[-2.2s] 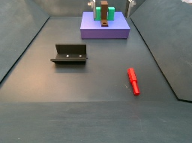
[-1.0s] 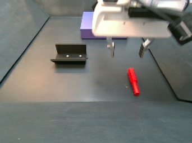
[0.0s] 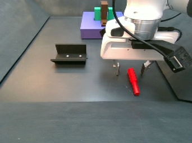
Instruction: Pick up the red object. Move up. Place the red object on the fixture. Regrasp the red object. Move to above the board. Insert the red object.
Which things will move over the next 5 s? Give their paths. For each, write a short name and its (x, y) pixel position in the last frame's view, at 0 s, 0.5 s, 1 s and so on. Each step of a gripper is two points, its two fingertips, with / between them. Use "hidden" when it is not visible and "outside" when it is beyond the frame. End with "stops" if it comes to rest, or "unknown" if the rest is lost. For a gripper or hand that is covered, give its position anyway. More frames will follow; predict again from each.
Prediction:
red peg: (133, 81) (134, 81) (134, 81) (135, 81) (135, 81) (138, 75) (129, 61) (112, 46) (99, 32) (90, 28) (82, 30)
gripper: (117, 72)/(140, 73) (121, 73)/(136, 73) (125, 72)/(136, 73) (126, 72)/(137, 73) (127, 73)/(137, 74) (130, 63)/(141, 63) (121, 55)/(133, 56) (105, 39)/(117, 40) (94, 24)/(105, 26) (86, 20)/(96, 22) (77, 18)/(87, 21)

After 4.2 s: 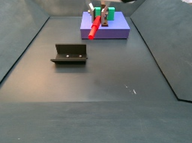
red peg: (95, 27) (87, 29) (78, 30) (71, 35) (70, 39) (70, 43) (71, 45) stops
gripper: (91, 21)/(102, 23) (82, 19)/(93, 22) (74, 18)/(84, 21) (68, 23)/(78, 26) (64, 27)/(74, 29) (66, 32)/(75, 34) (67, 36)/(77, 37) (66, 38)/(76, 38) (60, 37)/(81, 39) (59, 32)/(81, 33) (56, 30)/(78, 31)

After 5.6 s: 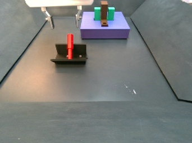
gripper: (53, 27)/(76, 26) (54, 28)/(77, 27) (55, 30)/(78, 30) (55, 31)/(78, 31) (55, 32)/(78, 31) (56, 34)/(79, 34) (58, 33)/(80, 34) (58, 36)/(80, 37) (58, 39)/(80, 40) (59, 40)/(81, 41) (64, 41)/(77, 41)

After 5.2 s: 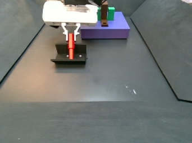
red peg: (71, 46) (72, 46) (72, 47) (70, 32) (68, 20) hidden hidden hidden hidden hidden hidden
gripper: (66, 41)/(76, 41) (66, 40)/(75, 41) (67, 41)/(76, 41) (66, 37)/(76, 37) outside outside outside outside outside outside outside

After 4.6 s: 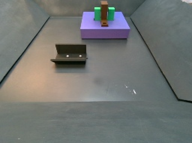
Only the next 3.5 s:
red peg: hidden hidden (101, 2) (103, 7) (104, 11) (104, 13) (105, 16) (104, 21)
gripper: outside outside outside outside (98, 4)/(107, 4) (99, 6)/(108, 6) (100, 10)/(108, 10) (99, 16)/(107, 16)

